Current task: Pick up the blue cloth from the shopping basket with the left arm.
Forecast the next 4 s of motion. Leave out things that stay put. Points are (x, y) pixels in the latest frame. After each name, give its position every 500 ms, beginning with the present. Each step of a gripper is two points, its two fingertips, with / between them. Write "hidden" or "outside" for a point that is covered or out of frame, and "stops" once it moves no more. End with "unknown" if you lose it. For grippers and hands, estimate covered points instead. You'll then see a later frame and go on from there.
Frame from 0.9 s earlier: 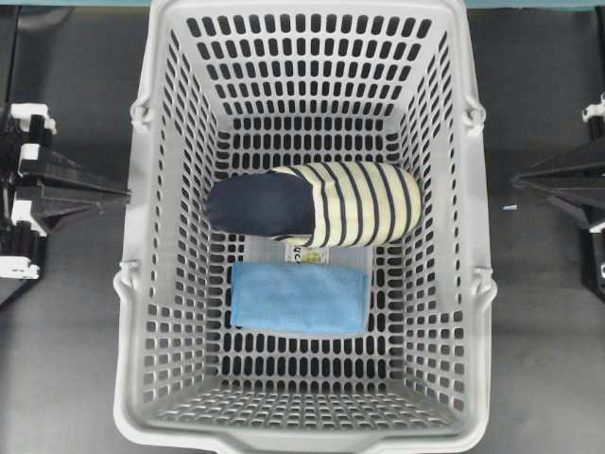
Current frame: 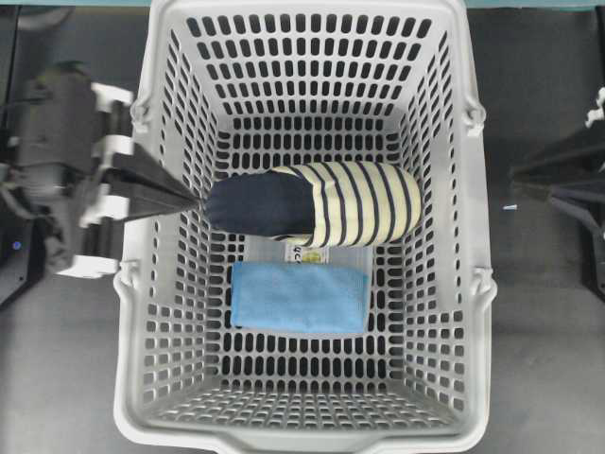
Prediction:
blue cloth: (299, 298) (299, 298) (299, 298) (299, 298) (293, 303) (292, 280) (291, 258) stops
robot's left gripper: (222, 198)/(222, 206) (288, 210)/(282, 266) (352, 257)/(342, 329) (337, 274)/(327, 338) (325, 292)/(321, 318) (336, 282)/(332, 301) (345, 243)/(342, 267) stops
robot's right gripper: (542, 186)/(538, 154) (546, 204)/(537, 132) stops

